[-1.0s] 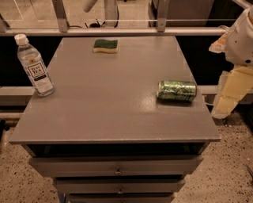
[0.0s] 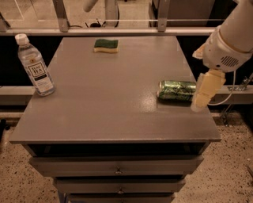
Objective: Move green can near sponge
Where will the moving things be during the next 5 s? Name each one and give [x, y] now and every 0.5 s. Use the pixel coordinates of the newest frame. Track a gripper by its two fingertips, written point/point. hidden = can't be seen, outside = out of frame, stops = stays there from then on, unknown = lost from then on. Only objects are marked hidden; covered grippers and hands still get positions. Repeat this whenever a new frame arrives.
green can: [177, 91] [177, 91] [177, 91] [177, 90] [178, 86] [179, 78] [182, 66] [186, 59] [191, 55] [179, 43] [164, 35]
robot gripper: [196, 109]/[198, 80] [187, 108]/[189, 80] [178, 107]/[180, 80] [172, 104]/[173, 80] [170, 97]/[172, 79] [169, 86]/[171, 72] [172, 73]/[173, 59] [176, 64]/[175, 51] [179, 60]/[178, 47] [169, 48]/[168, 36] [155, 39]/[154, 29]

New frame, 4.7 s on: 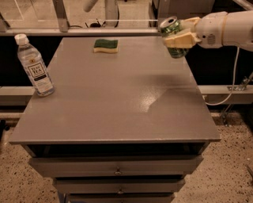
green can: [174, 37] [159, 34] [147, 35] [135, 38] [130, 39] [129, 39] [129, 40] [129, 41] [130, 42] [133, 43] [133, 43]
robot gripper: [164, 42]/[164, 31] [150, 38]/[150, 27] [137, 37]/[138, 27] [126, 39]/[127, 29] [121, 39]/[123, 30] [121, 39]/[122, 30] [121, 40]/[122, 31] [121, 41]/[123, 32] [122, 43]/[123, 34] [124, 48]/[129, 33] [130, 51]/[135, 34]

